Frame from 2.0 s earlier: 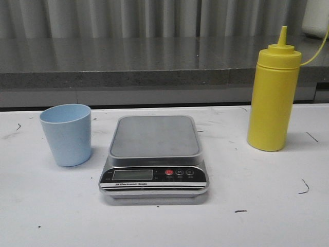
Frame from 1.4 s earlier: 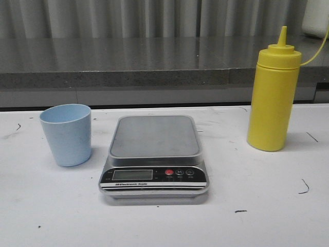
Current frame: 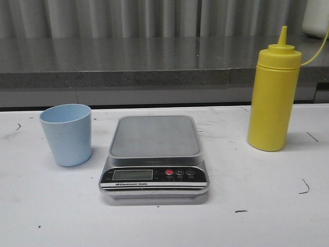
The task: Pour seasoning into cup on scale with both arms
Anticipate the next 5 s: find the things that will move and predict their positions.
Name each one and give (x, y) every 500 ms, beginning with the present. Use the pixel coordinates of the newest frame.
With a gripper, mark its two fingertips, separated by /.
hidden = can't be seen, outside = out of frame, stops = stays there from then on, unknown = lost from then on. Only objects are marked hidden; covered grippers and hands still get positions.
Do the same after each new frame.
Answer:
light blue plastic cup: (67, 134) (67, 134) (67, 134) (67, 134) (67, 134) (66, 134) (68, 111) (115, 99) (151, 95) (152, 101) (153, 107)
robot's left gripper: outside outside outside outside (19, 111)/(47, 113) (41, 128)/(54, 129) (49, 110)/(50, 110) (130, 55)/(131, 55) (138, 90)/(139, 90) (135, 94)/(146, 96) (111, 27)/(132, 26)

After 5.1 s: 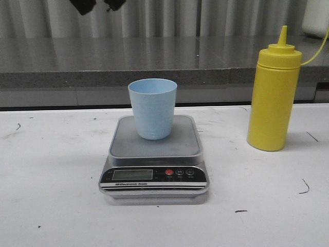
yellow squeeze bottle: (273, 96) (273, 96) (273, 96) (273, 96) (273, 96) (273, 96) (273, 96) (273, 95) (272, 88) (275, 55) (266, 18)
robot's left gripper: (90, 11)/(112, 10) outside outside stops
robot's right gripper: outside outside outside outside outside (288, 88)/(328, 84) (263, 113)/(300, 111) (243, 107)/(276, 105) (241, 111)/(268, 110) (246, 68)/(274, 61) (242, 32)/(261, 13)

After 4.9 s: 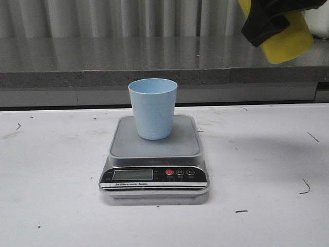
yellow squeeze bottle: (270, 13) (248, 40) (229, 47) (234, 36) (236, 35) (243, 37) (285, 36) (280, 71) (265, 84) (260, 94) (259, 96)
robot's right gripper: (243, 31)/(265, 14) (240, 73)/(247, 46) (233, 63)/(227, 34) (242, 50)/(229, 22) (240, 51)/(232, 22) (235, 61)/(251, 37) (258, 68)/(284, 56) (243, 94)/(267, 89) (231, 104)/(253, 99) (228, 114)/(250, 109) (234, 113)/(260, 107)

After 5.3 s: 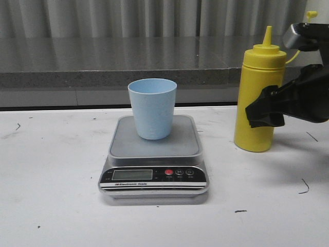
robot's right gripper: (248, 112)/(277, 109) (244, 87)/(281, 87) (262, 89)/(297, 87) (258, 92)/(292, 90) (289, 114)/(325, 101) outside outside outside outside outside outside

